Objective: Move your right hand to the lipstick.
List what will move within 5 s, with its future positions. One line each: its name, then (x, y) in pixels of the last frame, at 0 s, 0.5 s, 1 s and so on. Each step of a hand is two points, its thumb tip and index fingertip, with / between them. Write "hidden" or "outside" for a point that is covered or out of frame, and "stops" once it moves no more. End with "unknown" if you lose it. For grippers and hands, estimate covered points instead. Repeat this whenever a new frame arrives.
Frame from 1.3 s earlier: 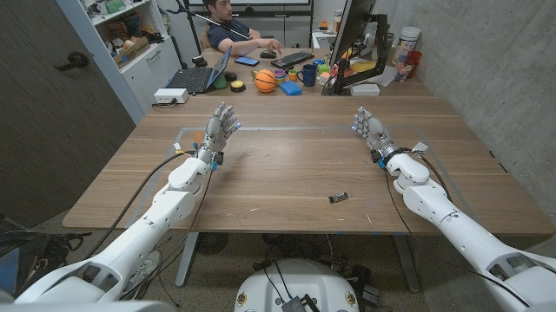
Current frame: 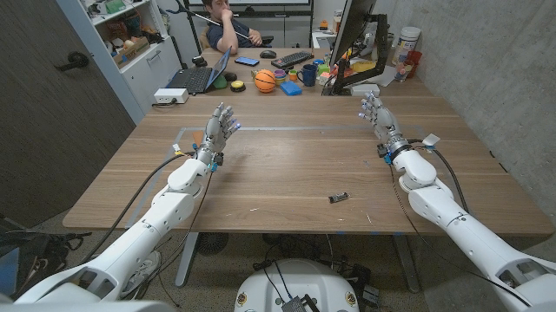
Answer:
right robot hand: (371, 94)/(365, 94) (381, 87)/(376, 86) (384, 85)/(383, 80) (384, 88)/(387, 78) (381, 95)/(387, 79) (370, 106)/(380, 83) (354, 120)/(363, 91) (340, 135)/(343, 104) (334, 150)/(333, 118) (334, 162)/(330, 131) (337, 174)/(329, 144)

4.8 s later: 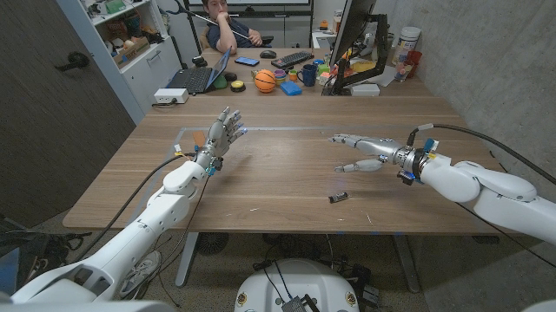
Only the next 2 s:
right robot hand: (334, 169)/(328, 140) (339, 181)/(329, 151) (341, 192)/(328, 162) (338, 195)/(326, 169) (336, 196)/(326, 171)

